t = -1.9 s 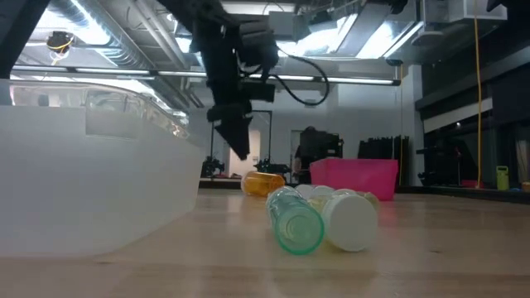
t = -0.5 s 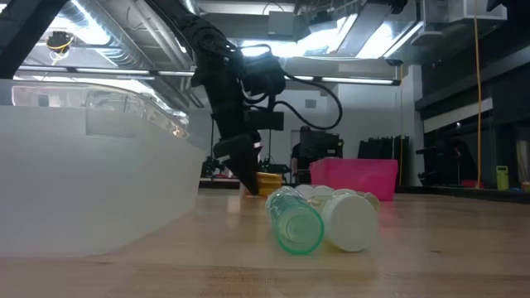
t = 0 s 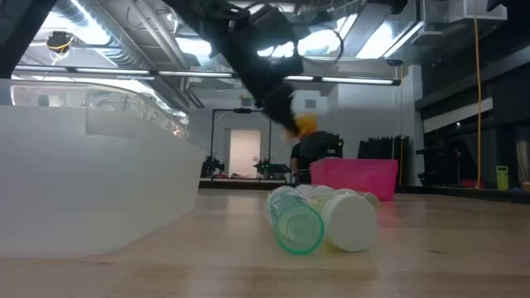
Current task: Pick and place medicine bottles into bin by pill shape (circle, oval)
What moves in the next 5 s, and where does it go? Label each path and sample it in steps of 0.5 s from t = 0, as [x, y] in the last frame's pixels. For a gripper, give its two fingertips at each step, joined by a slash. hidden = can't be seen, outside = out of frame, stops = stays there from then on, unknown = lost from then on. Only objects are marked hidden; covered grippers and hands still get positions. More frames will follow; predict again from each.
orange pill bottle: [301, 127] [339, 110] [348, 117] hidden hidden hidden hidden hidden hidden hidden hidden
robot's left gripper: [293, 132]/[296, 135] [333, 119]/[339, 118] [341, 124]/[350, 124] [321, 108]/[332, 105] [242, 75]/[247, 70] [182, 67]/[183, 60] [169, 39]/[170, 22] [175, 22]/[170, 0] [158, 52]/[151, 33] [153, 80]/[146, 61] [150, 93]/[139, 76]

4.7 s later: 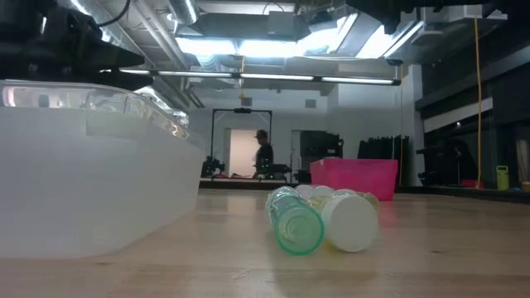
pink pill bottle: [313, 196] [313, 196] [313, 196] [313, 196] [313, 196] [313, 196] [313, 196] [313, 196] [309, 196] [293, 187] [253, 154]
robot's left gripper: [154, 82]/[146, 63] [148, 98]/[137, 81] stops
robot's right gripper: outside outside/[345, 0] outside/[345, 9] [334, 27]/[330, 46] [335, 87]/[325, 103] [324, 124]/[314, 134] [324, 171]/[307, 171] [323, 208]/[306, 201] [316, 210]/[298, 202] [311, 208]/[302, 204] [251, 148]/[251, 147]

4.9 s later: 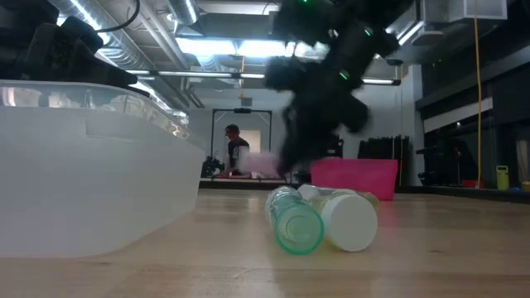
pink pill bottle: [263, 164] [211, 114] [158, 65] hidden hidden hidden hidden hidden hidden hidden hidden
pale green pill bottle: [325, 199] [325, 199] [325, 199] [325, 199] [325, 199] [325, 199] [325, 199] [325, 199] [325, 199] [249, 132] [182, 77]
robot's right gripper: [275, 173]/[273, 170] [191, 67]/[192, 75] [148, 60]/[152, 71] [147, 56]/[153, 74] [172, 66]/[175, 82] [288, 65]/[280, 81] [317, 146]/[306, 152] [333, 197]/[320, 197] [331, 220]/[317, 217] [278, 182]/[276, 178] [159, 63]/[161, 69]

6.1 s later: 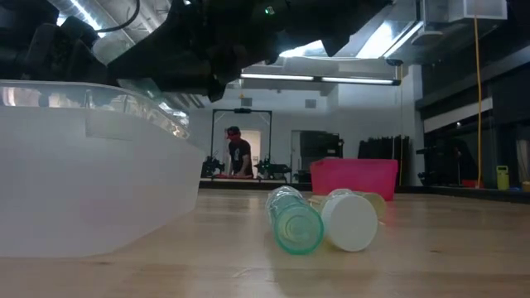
pale yellow pill bottle: [357, 205] [357, 205] [357, 205] [357, 205] [357, 205] [355, 205] [352, 204] [350, 204] [318, 174] [277, 135] [236, 97]
robot's right gripper: [109, 71]/[118, 82] [104, 63]/[119, 81] [136, 40]/[146, 61] [283, 35]/[271, 58] [367, 125]/[336, 134] [382, 184]/[347, 186] [353, 211]/[328, 206] [346, 225]/[320, 217] [340, 223]/[322, 218] [282, 174]/[280, 166] [218, 99]/[225, 95]

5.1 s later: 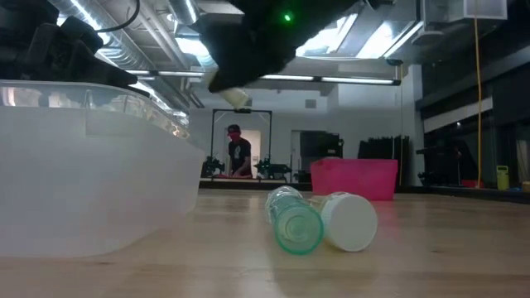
pale yellow pill bottle: [228, 89] [202, 66] [176, 42] [151, 18] hidden hidden hidden hidden hidden hidden hidden
yellow bottle with white cap: [342, 219] [342, 219] [342, 219] [342, 219] [342, 219] [342, 219] [342, 219] [342, 219] [342, 219] [336, 219] [325, 218]
teal translucent pill bottle: [294, 220] [294, 220] [294, 220] [294, 220] [294, 220] [294, 220] [294, 220] [294, 220] [294, 220] [279, 220] [263, 220]
robot's right gripper: [210, 88]/[217, 85] [139, 19]/[145, 27] outside/[128, 5] outside/[130, 11] outside/[132, 15] [207, 0]/[204, 28] [296, 60]/[278, 83] [372, 110]/[323, 131] [376, 132]/[304, 139] [356, 209]/[297, 204] [343, 231]/[295, 223]

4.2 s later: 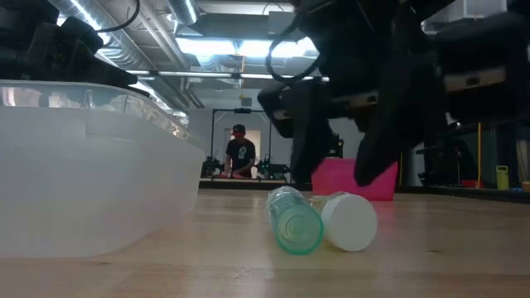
yellow bottle with white cap: [342, 219] [332, 219] [320, 218] [305, 216] [303, 159] [184, 2] [135, 15] hidden hidden hidden hidden
teal translucent pill bottle: [294, 220] [268, 219] [259, 220] [240, 221] [247, 222] [239, 221] stops
robot's right gripper: [354, 183]/[293, 181] [358, 224]/[300, 218] [344, 232]/[302, 225] [341, 231]/[314, 228] [338, 175]/[314, 176] outside/[166, 3] [156, 43]/[154, 50] [156, 40]/[155, 53] [157, 38]/[155, 55] [247, 74]/[229, 89] [335, 108]/[294, 123]

